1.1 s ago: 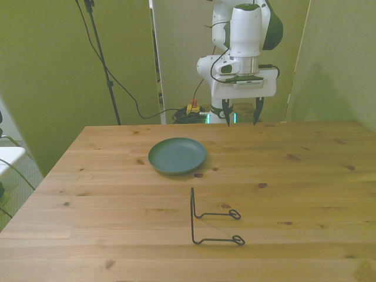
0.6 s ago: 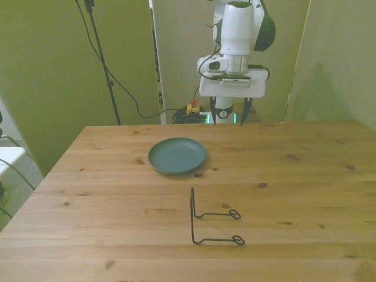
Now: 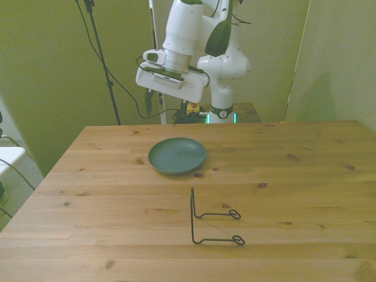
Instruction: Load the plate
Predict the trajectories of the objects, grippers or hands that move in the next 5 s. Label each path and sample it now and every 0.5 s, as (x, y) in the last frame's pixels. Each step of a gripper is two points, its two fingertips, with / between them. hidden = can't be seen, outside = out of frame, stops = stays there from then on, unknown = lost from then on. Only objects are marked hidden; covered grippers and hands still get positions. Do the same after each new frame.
green plate: (177, 156) (177, 156) (177, 156) (177, 156) (177, 156) (179, 156) (183, 156) (185, 156) (190, 151) (198, 136) (198, 128)
robot gripper: (149, 118)/(174, 126) (131, 133)/(155, 137) (138, 142)/(162, 144) (145, 151)/(169, 151) (150, 155)/(171, 155) (152, 155)/(167, 155) (156, 155)/(162, 155) (157, 154)/(160, 154) (162, 145)/(164, 146) (170, 126)/(172, 126) (169, 113)/(172, 113)

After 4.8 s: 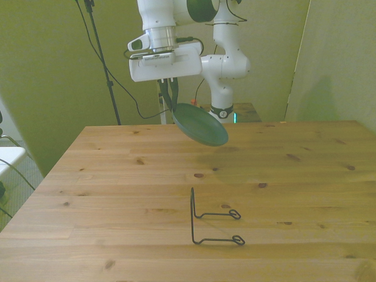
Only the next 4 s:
green plate: (200, 125) (196, 134) (210, 149) (219, 164) (218, 176) (211, 187) (207, 197) (207, 200) (207, 203)
robot gripper: (172, 112)/(174, 112) (165, 116)/(168, 116) (179, 125)/(182, 124) (189, 135)/(193, 133) (191, 145)/(196, 144) (185, 157)/(190, 156) (180, 169)/(184, 168) (181, 172)/(185, 171) (186, 173)/(192, 172)

